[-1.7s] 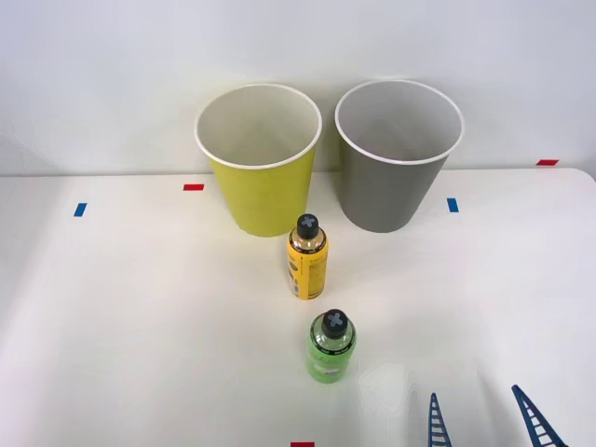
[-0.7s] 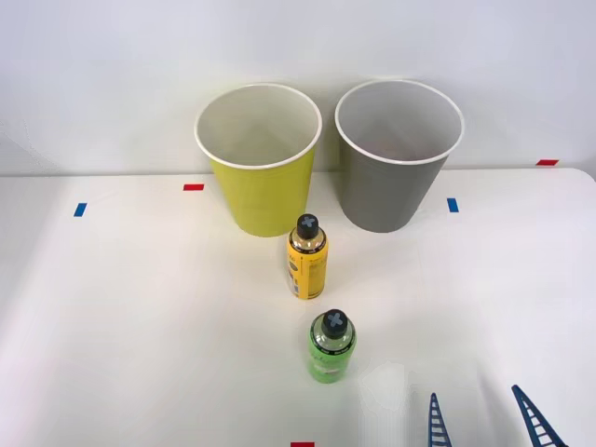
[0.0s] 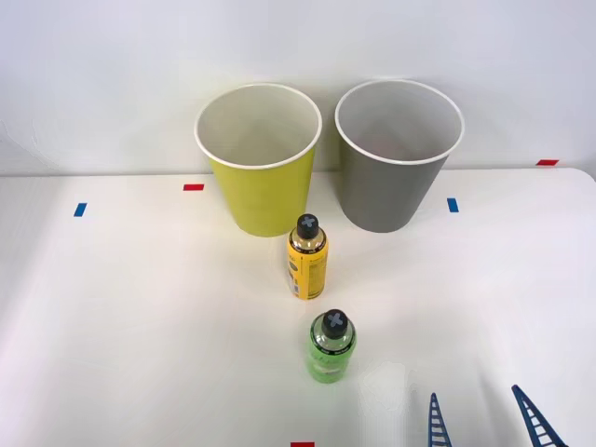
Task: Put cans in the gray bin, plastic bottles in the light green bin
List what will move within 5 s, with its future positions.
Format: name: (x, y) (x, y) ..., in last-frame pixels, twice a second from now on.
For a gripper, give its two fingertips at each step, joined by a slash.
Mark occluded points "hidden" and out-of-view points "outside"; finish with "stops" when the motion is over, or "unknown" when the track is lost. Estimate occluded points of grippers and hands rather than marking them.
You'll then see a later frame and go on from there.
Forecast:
green plastic bottle: (332, 347) (332, 347) (332, 347) (332, 347) (332, 347) (332, 347) (332, 347) (332, 347) (335, 346) (337, 344) (338, 338)
robot's right gripper: (437, 398)/(513, 391) (437, 398)/(513, 391) (437, 398)/(512, 391) (428, 409)/(500, 392) (382, 434)/(444, 392) (350, 414)/(409, 365) (324, 376)/(380, 329) (299, 350)/(354, 305) (292, 345)/(346, 301) (312, 328)/(329, 314) (319, 323)/(329, 314)

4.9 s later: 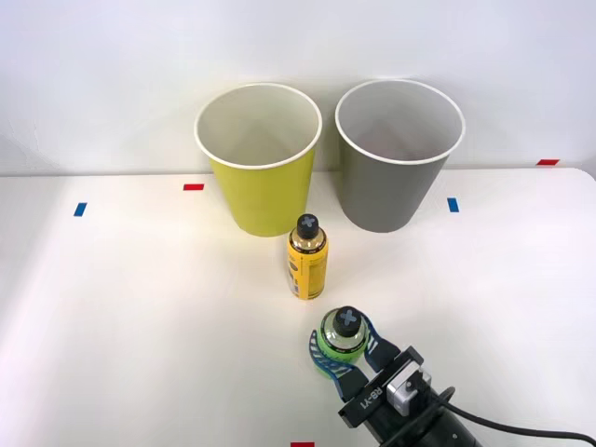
green plastic bottle: (340, 343) (329, 304) (310, 217) (286, 112) (253, 69) (248, 74) (244, 79) (259, 145) (268, 181) stops
robot's right gripper: (319, 324)/(330, 316) (307, 290)/(319, 280) (284, 202)/(297, 194) (261, 79)/(275, 75) (233, 37)/(246, 35) (219, 6)/(232, 4) (206, 15)/(248, 7) (209, 15)/outside outside outside (357, 80)/(427, 62)

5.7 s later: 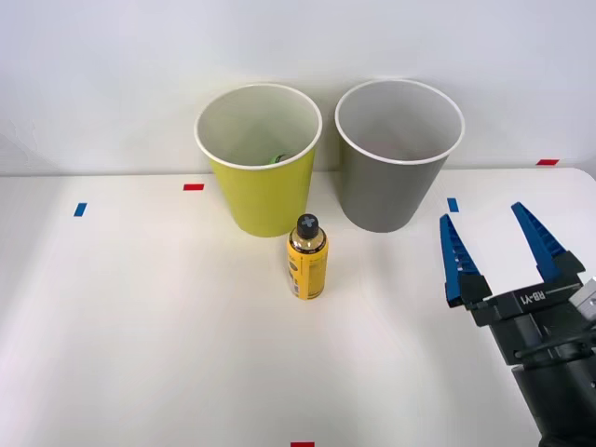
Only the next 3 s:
robot's right gripper: (450, 223)/(516, 212) (454, 265)/(518, 258) (453, 290)/(521, 287) (452, 339)/(518, 333) (448, 369)/(524, 360) (441, 398)/(521, 389) (444, 404)/(526, 399)

